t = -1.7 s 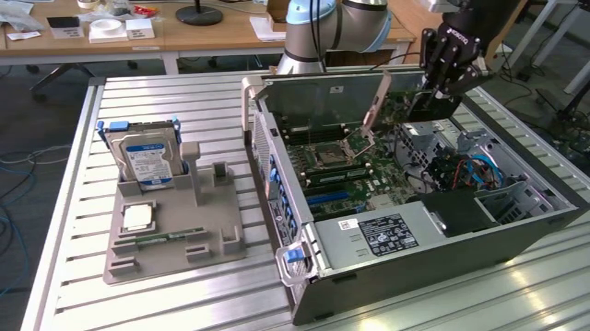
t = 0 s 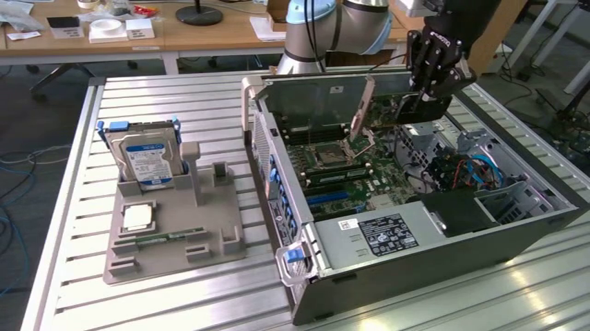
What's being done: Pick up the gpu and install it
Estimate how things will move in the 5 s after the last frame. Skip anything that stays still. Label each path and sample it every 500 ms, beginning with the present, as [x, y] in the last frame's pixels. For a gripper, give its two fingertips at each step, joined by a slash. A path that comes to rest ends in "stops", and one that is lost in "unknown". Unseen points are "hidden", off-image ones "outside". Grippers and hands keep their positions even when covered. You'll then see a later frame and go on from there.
graphics card with metal bracket: [402, 109] [401, 110] [397, 110] [392, 111] [388, 112] [386, 114] [385, 115] stops
gripper: [412, 102]/[417, 109] [411, 102]/[416, 109] [407, 103]/[412, 109] [400, 104]/[405, 110] [397, 104]/[402, 111] [395, 106]/[400, 113] [395, 107]/[399, 114] stops

